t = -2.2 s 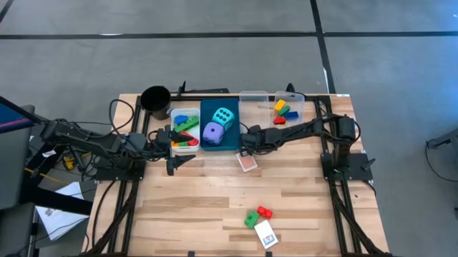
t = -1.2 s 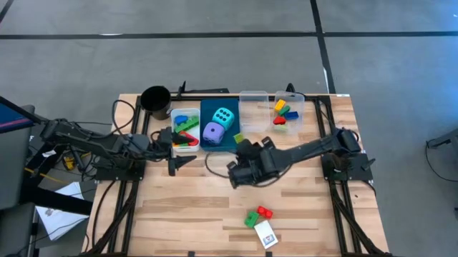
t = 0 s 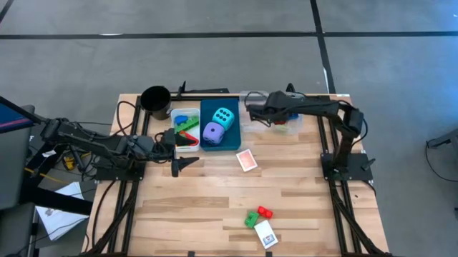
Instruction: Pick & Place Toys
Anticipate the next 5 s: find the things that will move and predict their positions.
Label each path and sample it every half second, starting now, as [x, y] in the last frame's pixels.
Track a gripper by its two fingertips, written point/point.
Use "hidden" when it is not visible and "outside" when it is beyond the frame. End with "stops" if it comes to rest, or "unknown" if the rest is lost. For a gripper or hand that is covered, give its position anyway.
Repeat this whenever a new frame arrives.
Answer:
red toy brick: [265, 212] [265, 212] [265, 212] hidden hidden hidden hidden hidden [175, 226] stops
green toy brick: [251, 219] [251, 219] [251, 219] [251, 219] [251, 219] [251, 219] [251, 218] [248, 222] [246, 228] stops
robot's left gripper: [197, 142]/[200, 157] [197, 142]/[200, 157] [197, 142]/[200, 157] [198, 140]/[200, 155] [200, 141]/[203, 157] [203, 142]/[206, 157] [203, 141]/[206, 157] [203, 141]/[206, 156] [205, 165]/[208, 180] [206, 179]/[207, 192] [177, 181]/[182, 194]
robot's right gripper: [286, 110]/[296, 106] [275, 138]/[285, 129] [252, 196]/[262, 184] [256, 217]/[263, 203] [260, 217]/[268, 204] [261, 217]/[267, 207] [263, 212]/[264, 210] [253, 190]/[253, 189] [245, 181]/[245, 181] [246, 167]/[247, 167] [247, 162]/[247, 162]

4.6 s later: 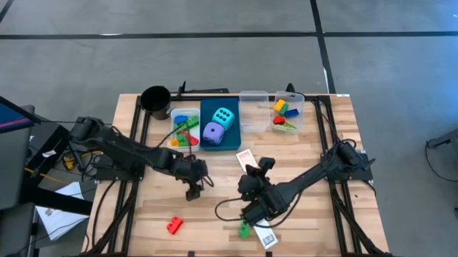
red toy brick: [175, 226] [175, 226] hidden hidden hidden hidden [195, 228] [210, 193] [222, 156] [206, 145] [190, 135]
robot's left gripper: [203, 177]/[204, 190] [173, 187]/[179, 200] [171, 214]/[179, 227] [166, 216]/[177, 229] [168, 217]/[178, 229] [169, 217]/[177, 226] [189, 225]/[193, 231] [222, 193]/[224, 200] [226, 146]/[230, 152] [202, 116]/[208, 121] [184, 119]/[191, 124]
robot's right gripper: [247, 165]/[247, 165] [247, 162]/[247, 161] [248, 172]/[250, 169] [251, 186]/[253, 183] [253, 200]/[255, 197] [252, 208]/[254, 204] [252, 198]/[253, 195] [248, 198]/[249, 195] [244, 202]/[245, 199] stops

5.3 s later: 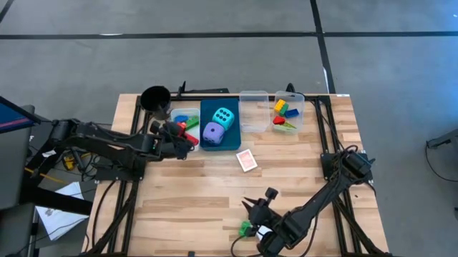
red toy brick: [180, 128] [181, 131] [181, 130] [185, 132] [187, 136] stops
robot's left gripper: [178, 123]/[185, 127] [178, 127]/[186, 131] [179, 127]/[186, 131] [179, 124]/[186, 129] [183, 128]/[195, 138] [214, 171]/[210, 188] [220, 188]/[217, 206] [227, 198]/[224, 216] [229, 195]/[226, 214] stops
robot's right gripper: [243, 201]/[244, 198] [240, 202]/[242, 199] [240, 202]/[241, 199] [239, 201]/[241, 198] [239, 201]/[240, 198] [240, 204]/[241, 201] [238, 201]/[239, 198] [247, 195]/[249, 192] [251, 231]/[251, 228] [258, 238]/[257, 234] [257, 232]/[256, 229]

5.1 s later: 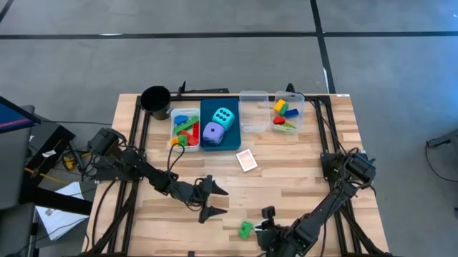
robot's right gripper: [256, 231]/[255, 228] [253, 229]/[253, 226] [253, 230]/[253, 226] [254, 230]/[254, 227] [253, 229]/[253, 221] [245, 220]/[246, 214] [243, 216]/[243, 215] [239, 228]/[239, 227] [241, 238]/[242, 230] [242, 237]/[245, 227] [243, 233]/[247, 224]

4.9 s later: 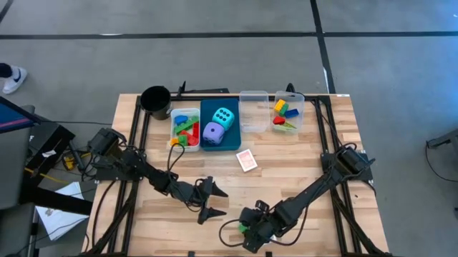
green toy brick: [245, 228] [245, 227] [245, 228] [245, 228] hidden hidden hidden hidden [219, 194] stops
robot's left gripper: [228, 197]/[226, 214] [228, 197]/[226, 214] [228, 197]/[226, 214] [228, 197]/[226, 214] [227, 197]/[226, 214] [227, 197]/[226, 214] [229, 192]/[228, 209] [228, 193]/[226, 209] [231, 189]/[226, 210] [229, 185]/[224, 207] [228, 187]/[224, 204]
robot's right gripper: [243, 233]/[246, 224] [244, 232]/[248, 223] [245, 235]/[248, 227] [243, 232]/[247, 224] [243, 232]/[246, 227] [239, 231]/[239, 231] [239, 212]/[240, 211] [234, 202]/[235, 201] [219, 196]/[220, 196] [213, 196]/[213, 196] [212, 194]/[212, 193]

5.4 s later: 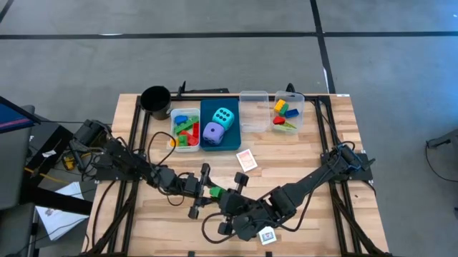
green toy brick: [218, 193] [218, 193] [196, 169] [178, 136] [173, 117] [178, 114] hidden [178, 124] stops
robot's left gripper: [227, 191]/[225, 199] [227, 191]/[225, 198] [205, 168]/[205, 175] [173, 124]/[177, 128] [180, 112]/[185, 115] [181, 113]/[191, 117] [207, 157]/[205, 168] [209, 169]/[207, 185] [212, 161]/[212, 177] [210, 168]/[210, 182] [208, 178]/[206, 192]
robot's right gripper: [211, 195]/[212, 194] [211, 204]/[214, 195] [239, 212]/[243, 202] [244, 202]/[248, 195] [238, 195]/[241, 189] [240, 199]/[243, 192] [245, 207]/[248, 200] [248, 198]/[252, 191] [246, 163]/[250, 158] [245, 160]/[255, 154] [240, 157]/[255, 148]

